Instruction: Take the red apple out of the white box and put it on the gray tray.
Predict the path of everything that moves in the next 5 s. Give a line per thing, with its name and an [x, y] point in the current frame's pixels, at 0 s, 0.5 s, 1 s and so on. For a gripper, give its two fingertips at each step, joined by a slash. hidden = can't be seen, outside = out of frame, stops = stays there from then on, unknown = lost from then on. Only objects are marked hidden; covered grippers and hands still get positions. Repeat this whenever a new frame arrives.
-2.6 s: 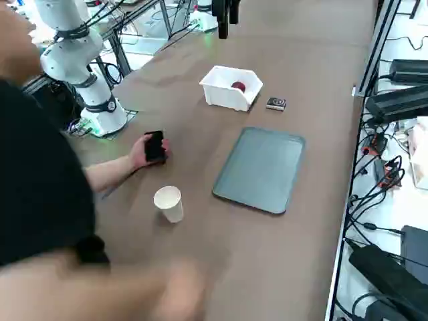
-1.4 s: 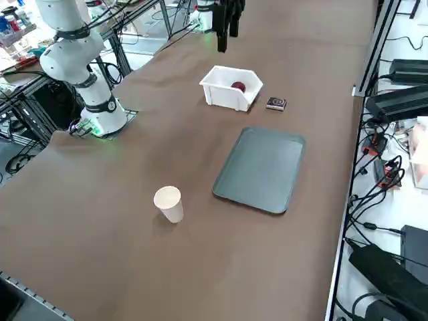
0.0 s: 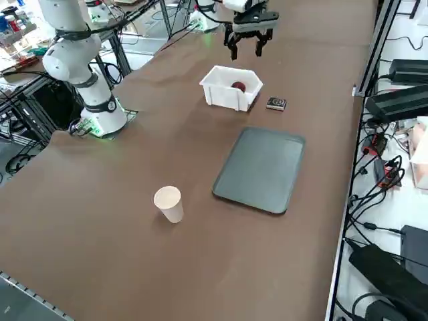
gripper: [234, 59]/[259, 56] [237, 62]/[260, 64] [243, 69]/[262, 75] [243, 74]/[261, 81] [236, 75]/[255, 82] [230, 76]/[248, 82] [229, 79]/[247, 85] [228, 81]/[246, 87] [228, 82]/[246, 87] [229, 84]/[247, 90] [228, 86]/[246, 92]

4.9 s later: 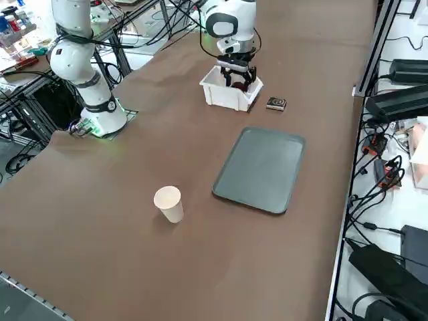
red apple: [238, 89] [238, 89] [238, 89] [238, 89] [238, 89] [239, 88] [240, 87] [239, 85] [238, 84] [236, 83] [239, 100]
gripper: [228, 86]/[246, 91] [228, 87]/[246, 92] [228, 88]/[246, 93] [229, 89]/[247, 94] [229, 90]/[246, 95] [231, 92]/[244, 95] [232, 91]/[245, 94] [232, 81]/[246, 84] [231, 69]/[247, 69] [232, 81]/[248, 76] [233, 107]/[246, 97]

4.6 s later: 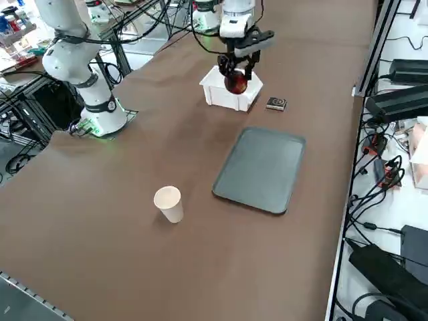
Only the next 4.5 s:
red apple: [236, 83] [240, 105] [244, 128] [248, 150] [259, 158] [254, 161] [242, 162] [234, 164] [233, 168] [233, 171]
gripper: [232, 87]/[248, 80] [234, 112]/[246, 102] [243, 141]/[251, 129] [251, 155]/[258, 142] [259, 162]/[266, 149] [260, 164]/[269, 145] [260, 163]/[270, 144] [255, 147]/[265, 128] [241, 111]/[253, 93] [211, 61]/[226, 44]

